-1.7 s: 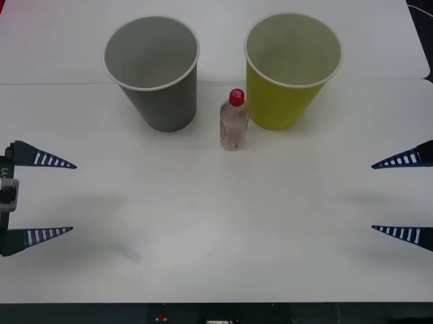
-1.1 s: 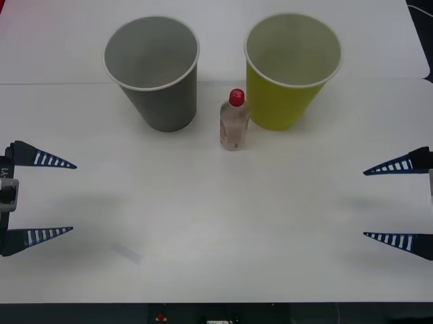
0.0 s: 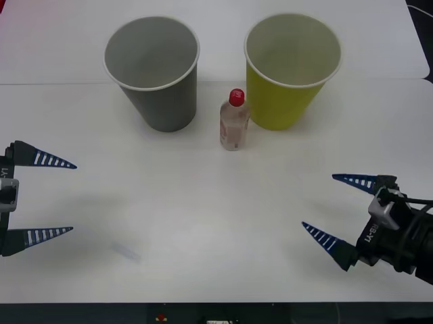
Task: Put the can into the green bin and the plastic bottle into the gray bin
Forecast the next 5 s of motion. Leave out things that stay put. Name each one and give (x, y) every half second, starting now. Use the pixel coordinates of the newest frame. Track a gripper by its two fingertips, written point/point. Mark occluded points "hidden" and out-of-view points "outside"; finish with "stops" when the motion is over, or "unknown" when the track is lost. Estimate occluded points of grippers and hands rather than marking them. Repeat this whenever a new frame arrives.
plastic bottle with red cap: (234, 123) (234, 123) (234, 123) (234, 123) (234, 123) (234, 123) (234, 123) (234, 123) (227, 124) (227, 122) (227, 134)
robot's right gripper: (306, 222)/(334, 178) (283, 213)/(317, 177) (263, 201)/(302, 175) (246, 182)/(285, 163) (229, 165)/(268, 149) (218, 151)/(256, 137) (210, 137)/(248, 125) (207, 128)/(244, 116) (214, 124)/(231, 118) (218, 123)/(227, 120) (216, 136)/(225, 132)

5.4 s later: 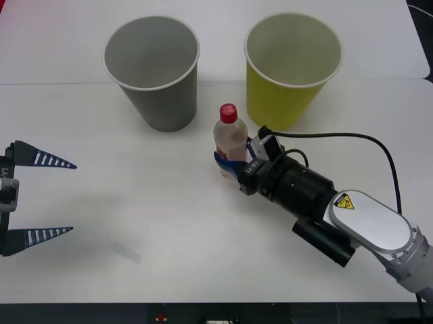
plastic bottle with red cap: (231, 144) (237, 149) (235, 134) (223, 110) (205, 84) (186, 58) (168, 32) (146, 28) (138, 27) (145, 44) (156, 79)
robot's right gripper: (219, 148)/(226, 141) (227, 157)/(232, 148) (224, 145)/(230, 136) (213, 125)/(220, 117) (205, 96)/(213, 87) (185, 60)/(193, 52) (157, 41)/(167, 33) (134, 35)/(143, 28) (129, 33)/(138, 26) (118, 37)/(144, 15) (125, 33)/(161, 2)

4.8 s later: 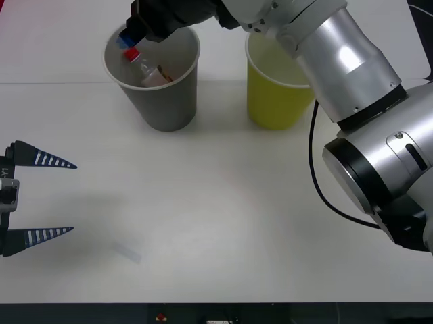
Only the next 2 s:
robot's right gripper: (118, 37)/(153, 8) (143, 36)/(177, 2) (197, 82)/(221, 35) (265, 136)/(280, 81) (326, 164)/(337, 106)

